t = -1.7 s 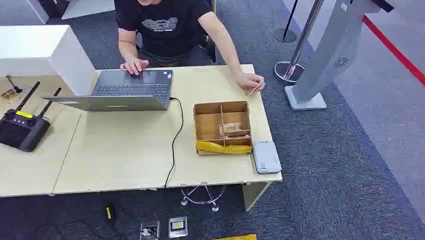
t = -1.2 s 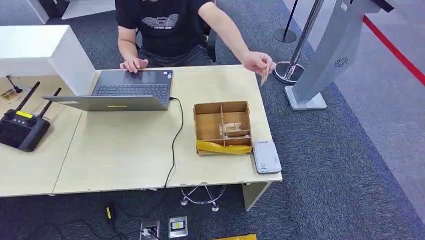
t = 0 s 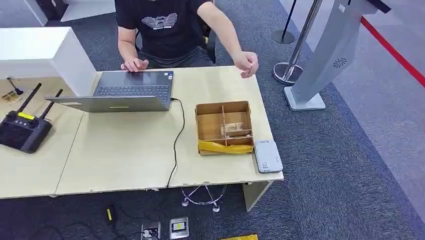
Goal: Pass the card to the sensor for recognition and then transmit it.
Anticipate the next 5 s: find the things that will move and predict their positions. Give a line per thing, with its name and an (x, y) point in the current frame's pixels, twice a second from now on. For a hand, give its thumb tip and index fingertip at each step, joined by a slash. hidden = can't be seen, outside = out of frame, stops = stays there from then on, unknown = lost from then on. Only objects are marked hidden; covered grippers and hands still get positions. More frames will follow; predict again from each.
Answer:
tan printed card: (253, 65) (255, 69) (257, 73) (251, 79) (242, 96) (249, 117) (262, 122) (275, 128) (281, 135) (275, 146) (274, 149)
human hand on the right: (250, 65)/(256, 64) (253, 68)/(259, 66) (255, 70)/(262, 68) (250, 74)/(258, 72) (243, 89)/(249, 88) (237, 104)/(240, 103) (220, 99)/(222, 100) (202, 93)/(205, 97) (192, 90)/(194, 95) stops
five-fingered robot hand: outside outside outside (286, 102)/(298, 48) (247, 116)/(249, 73) (252, 127)/(250, 89) (264, 128)/(263, 102) (275, 129)/(276, 115) (281, 134)/(282, 127) (276, 145)/(276, 137) (273, 150)/(273, 141)

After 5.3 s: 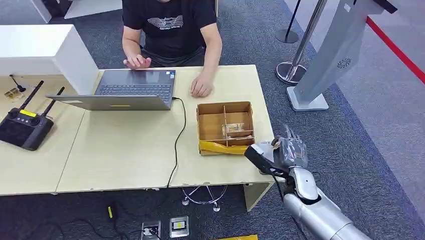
tan printed card: (278, 146) (284, 110) (268, 100) (251, 110) (247, 113) (207, 76) (205, 79) (201, 80) stops
human hand on the right: (192, 89)/(194, 94) (192, 89)/(194, 94) (196, 85)/(197, 93) (219, 74)/(218, 88) (240, 101)/(244, 105) (211, 72)/(213, 75) (204, 75)/(206, 80) (202, 79)/(206, 84) stops
five-fingered robot hand: (276, 147)/(276, 139) (288, 113)/(287, 103) (273, 103)/(271, 93) (254, 112)/(252, 101) (250, 115)/(248, 103) (238, 128)/(241, 90) (242, 135)/(245, 93) (238, 140)/(243, 97) (237, 152)/(238, 112) (238, 152)/(238, 113) (238, 153)/(239, 116)

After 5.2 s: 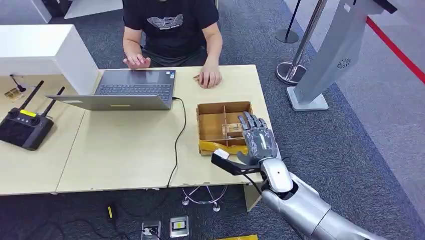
tan printed card: (238, 133) (238, 133) (238, 133) (239, 135) (239, 139) (239, 137) (239, 133) (240, 125) (238, 118) (233, 113) (226, 107)
human hand on the right: (201, 80)/(205, 87) (201, 80)/(205, 87) (201, 80)/(205, 87) (201, 80)/(205, 87) (201, 80)/(205, 87) (201, 80)/(205, 87) (201, 80)/(205, 87) (201, 79)/(205, 86) (207, 83)/(211, 89) (221, 94)/(225, 99) (226, 97)/(229, 102)
five-fingered robot hand: (238, 154)/(240, 117) (236, 156)/(236, 119) (237, 156)/(237, 120) (239, 151)/(239, 126) (241, 143)/(242, 136) (241, 141)/(242, 133) (240, 135)/(242, 125) (241, 127)/(242, 117) (239, 120)/(240, 110) (235, 116)/(236, 106) (253, 124)/(254, 112)

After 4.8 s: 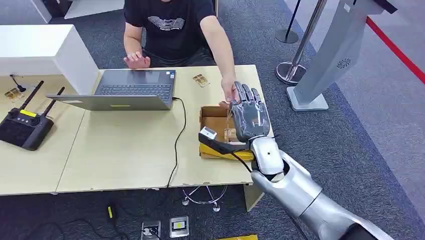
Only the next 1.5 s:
tan printed card: (230, 111) (220, 101) (210, 91) (200, 82)
human hand on the right: (229, 101)/(233, 105) (220, 92)/(224, 98) (211, 84)/(214, 91) (203, 76)/(205, 84)
five-fingered robot hand: (233, 113)/(233, 103) (284, 141)/(286, 127) (334, 169)/(339, 151) (385, 196)/(392, 175)

